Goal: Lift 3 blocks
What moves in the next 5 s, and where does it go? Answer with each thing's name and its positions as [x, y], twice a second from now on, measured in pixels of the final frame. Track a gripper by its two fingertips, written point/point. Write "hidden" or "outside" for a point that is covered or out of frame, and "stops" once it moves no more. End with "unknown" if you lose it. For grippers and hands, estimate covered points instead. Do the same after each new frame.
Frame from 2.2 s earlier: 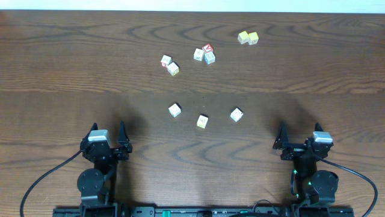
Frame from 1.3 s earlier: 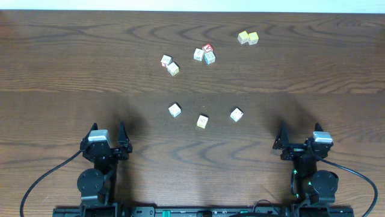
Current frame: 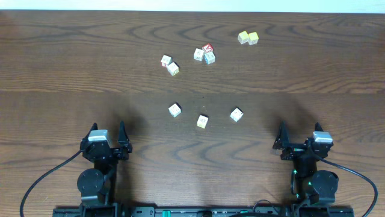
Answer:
robot's left gripper: [97, 125]/[121, 123] [97, 125]/[121, 123] [116, 121]/[138, 124] [124, 121]/[146, 128] [123, 110]/[145, 111] [125, 106]/[146, 106] stops
robot's right gripper: [283, 122]/[315, 124] [283, 122]/[315, 124] [272, 123]/[294, 124] [266, 127]/[287, 121] [261, 119]/[287, 117] [246, 113]/[266, 111] [238, 112]/[257, 109] [243, 126]/[270, 127] [241, 111]/[268, 116] [232, 103]/[254, 114] [231, 108]/[250, 121]

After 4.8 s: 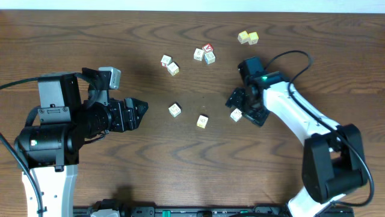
robot's left gripper: [124, 105]/[145, 106] [124, 105]/[145, 106] [124, 105]/[145, 106] [124, 105]/[145, 106] [124, 105]/[145, 106] [124, 105]/[145, 106] [124, 105]/[145, 106] [132, 102]/[152, 101] [159, 119]/[178, 110] [183, 119]/[201, 104] [200, 127]/[210, 108]
robot's right gripper: [232, 107]/[252, 120] [233, 108]/[248, 120] [233, 112]/[244, 120] [235, 113]/[241, 115] [236, 117]/[243, 117] [233, 116]/[250, 116] [237, 93]/[267, 92] [287, 87]/[320, 96] [293, 88]/[326, 97] stops

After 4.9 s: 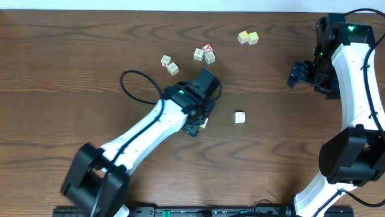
robot's left gripper: [194, 127]/[204, 108] [200, 128]/[207, 110] [196, 130]/[203, 112] [197, 127]/[203, 116] [201, 124]/[208, 119] [210, 119]/[219, 118] [216, 112]/[226, 113] [219, 115]/[229, 116] [221, 114]/[231, 114] [219, 115]/[231, 114] [214, 118]/[229, 120]

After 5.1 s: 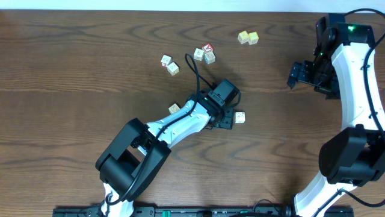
robot's left gripper: [215, 119]/[230, 120] [214, 118]/[231, 120] [209, 120]/[228, 123] [209, 111]/[230, 116] [180, 107]/[203, 107] [176, 107]/[199, 107] [182, 104]/[205, 108] [182, 104]/[205, 109] [172, 100]/[196, 106] [144, 96]/[169, 96] [131, 87]/[155, 82]

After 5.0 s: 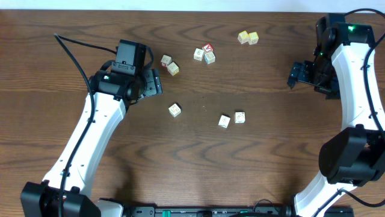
white block with blue edge: [174, 110] [174, 110] [174, 110] [174, 110] [174, 110] hidden [194, 122] hidden hidden hidden [196, 118]
robot's left gripper: [130, 87]/[154, 82] [148, 102]/[168, 92] [164, 113]/[181, 100] [168, 113]/[180, 102] [167, 117]/[178, 107] [170, 114]/[176, 108] [177, 116]/[184, 114] [195, 124]/[203, 125] [189, 119]/[201, 118] [185, 112]/[203, 111] [135, 114]/[159, 105]

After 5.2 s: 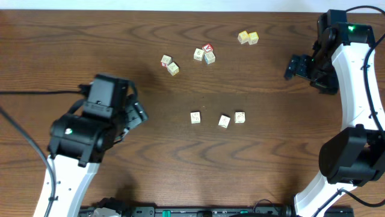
robot's left gripper: [110, 124]/[134, 108] [98, 130]/[123, 112] stops
robot's right gripper: [287, 79]/[317, 91] [249, 94]/[278, 102] [210, 119]/[240, 122] [214, 121]/[233, 126] [216, 120]/[233, 125] [218, 119]/[228, 122] [221, 117]/[227, 118] [219, 114]/[226, 115] [218, 115]/[231, 116] [231, 100]/[252, 103] [234, 116]/[252, 117]

